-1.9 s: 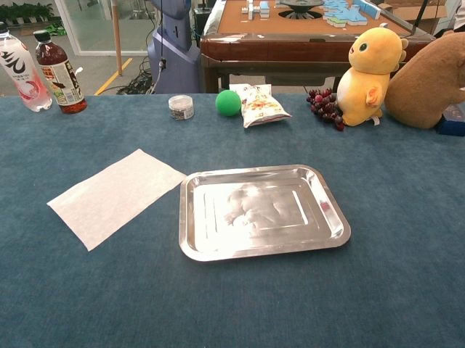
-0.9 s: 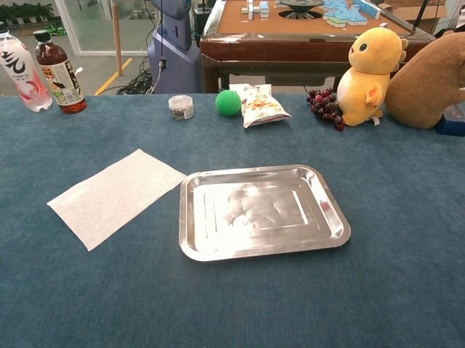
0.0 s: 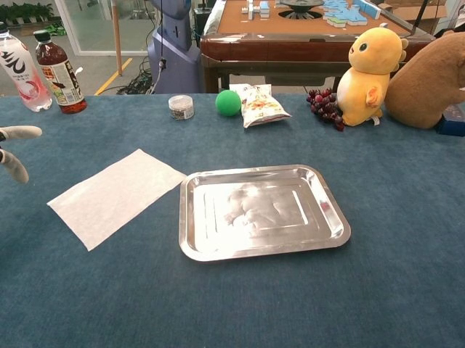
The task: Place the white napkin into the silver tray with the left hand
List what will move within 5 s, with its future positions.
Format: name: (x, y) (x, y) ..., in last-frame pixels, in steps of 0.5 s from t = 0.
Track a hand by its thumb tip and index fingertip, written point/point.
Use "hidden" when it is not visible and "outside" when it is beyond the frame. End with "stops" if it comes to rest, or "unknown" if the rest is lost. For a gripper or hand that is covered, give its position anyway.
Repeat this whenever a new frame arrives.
left robot hand: (0, 219)/(24, 180) (15, 224)/(44, 188) (34, 223)/(58, 193) (45, 224)/(68, 194) (55, 226)/(82, 193) (59, 224)/(86, 192) (59, 223)/(86, 191) (58, 224)/(85, 192) (61, 225)/(86, 194) (64, 220)/(82, 196) (67, 216)/(78, 198)

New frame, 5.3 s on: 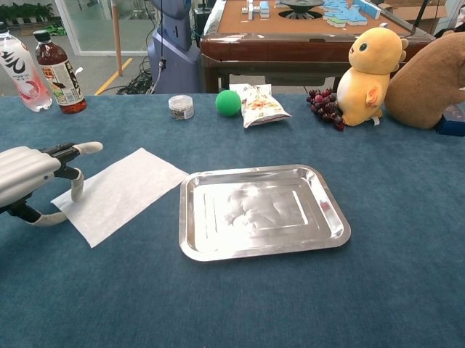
white napkin: (118, 194) (118, 191) (117, 186) (116, 177) (114, 166) (111, 158) (118, 155) (143, 169) (175, 192) (197, 207) (211, 210)
left robot hand: (68, 214)/(76, 199) (67, 205)/(73, 201) (64, 194)/(69, 192) (59, 179)/(62, 176) (57, 161)/(58, 159) (55, 148)/(57, 145) (64, 143)/(65, 140) (84, 151)/(85, 147) (105, 166)/(109, 161) (134, 183)/(138, 178) (151, 183)/(156, 179)

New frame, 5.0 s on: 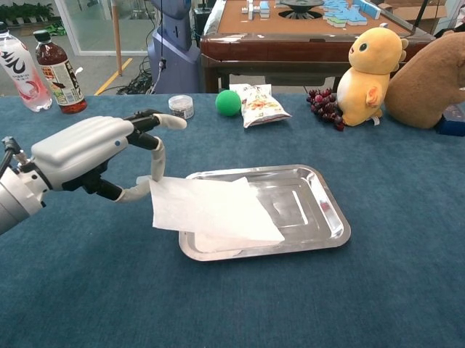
white napkin: (211, 210) (226, 212) (244, 211) (251, 209) (260, 208) (266, 205) (262, 207) (255, 207) (257, 210) (261, 212) (261, 212)
left robot hand: (151, 183)/(156, 179) (166, 189)/(171, 184) (184, 191)/(189, 186) (192, 192)/(197, 187) (199, 192)/(207, 185) (202, 191)/(218, 169) (201, 192)/(223, 150) (196, 190)/(219, 136) (184, 190)/(213, 127) (163, 187)/(192, 117) (87, 180)/(112, 106)

